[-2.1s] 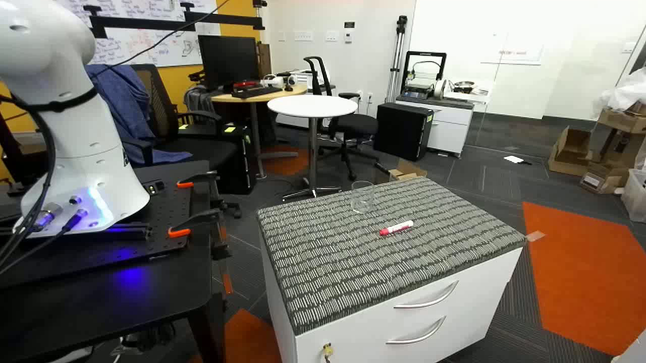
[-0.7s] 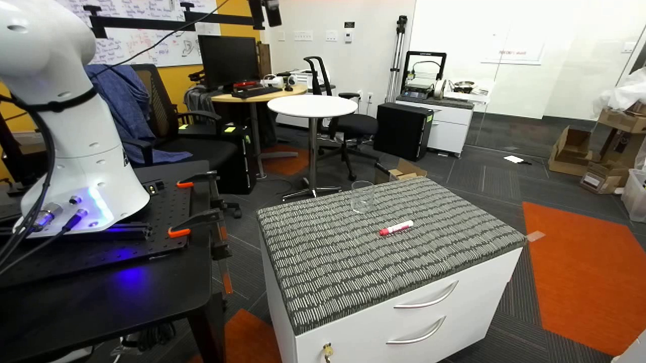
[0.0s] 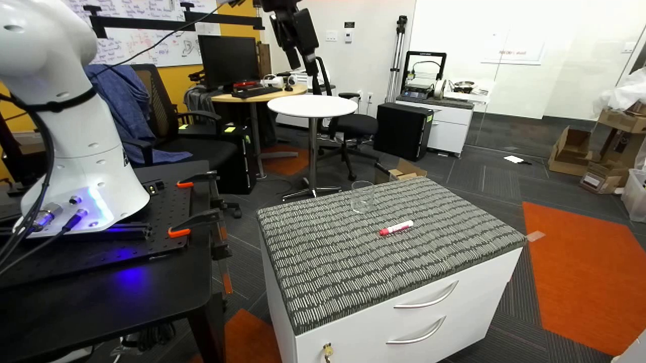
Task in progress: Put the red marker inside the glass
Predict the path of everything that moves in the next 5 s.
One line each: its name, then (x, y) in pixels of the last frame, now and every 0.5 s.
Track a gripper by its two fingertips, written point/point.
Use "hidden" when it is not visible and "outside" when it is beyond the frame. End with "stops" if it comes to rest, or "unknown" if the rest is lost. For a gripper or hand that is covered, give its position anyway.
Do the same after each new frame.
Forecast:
gripper: (315, 74)/(298, 69) (322, 111)/(306, 102) (327, 135)/(313, 122) (337, 147)/(323, 134) (354, 160)/(338, 146) (367, 168)/(349, 155) (368, 171)/(350, 157) (372, 188)/(355, 172) (386, 198)/(367, 183) (393, 211)/(373, 197) (399, 219)/(379, 204)

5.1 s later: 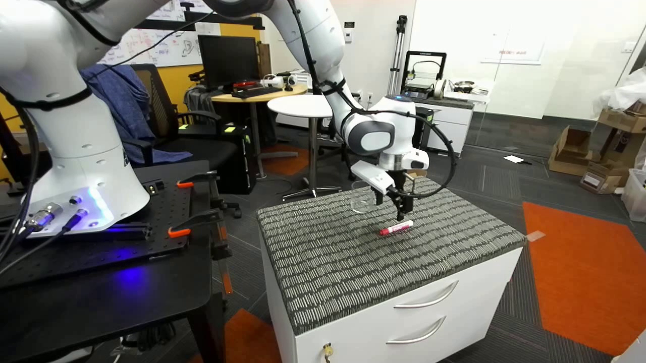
red and white marker: (397, 228) (397, 228) (397, 228) (397, 228) (397, 228) (399, 229) (403, 226) (412, 215) (408, 201) (393, 188) (374, 175)
gripper: (400, 219)/(380, 205) (406, 225)/(386, 211) (408, 229)/(388, 214) (407, 232)/(388, 217) (405, 234)/(391, 222) (401, 232)/(397, 228) (405, 230)/(401, 227) (417, 218)/(413, 215) (413, 203)/(408, 201) (398, 191)/(393, 189) (379, 178)/(374, 177)

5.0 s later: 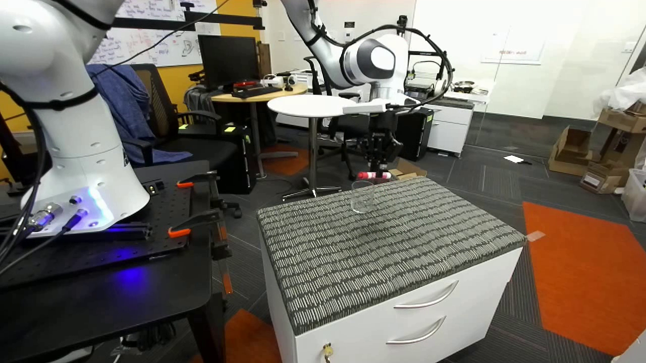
red and white marker: (374, 175) (370, 168) (366, 161) (365, 159) (365, 162) (364, 167) (362, 170) (360, 174) (360, 185) (362, 196) (362, 196)
gripper: (379, 178)/(374, 177) (374, 168)/(368, 168) (369, 163)/(363, 164) (369, 160)/(363, 161) (368, 164)/(362, 166) (368, 169)/(362, 170) (365, 172)/(360, 173) (363, 175)/(358, 175) (368, 174)/(355, 175) (379, 165)/(354, 168) (400, 156)/(372, 162)

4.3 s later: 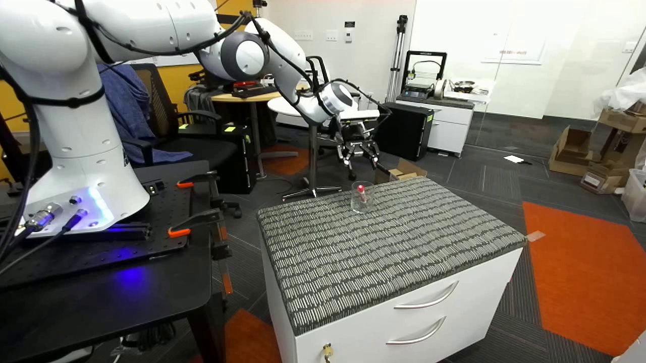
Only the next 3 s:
gripper: (374, 169)/(352, 171) (393, 159)/(366, 164) (411, 153)/(380, 159) (424, 147)/(394, 151) (438, 153)/(411, 152) stops

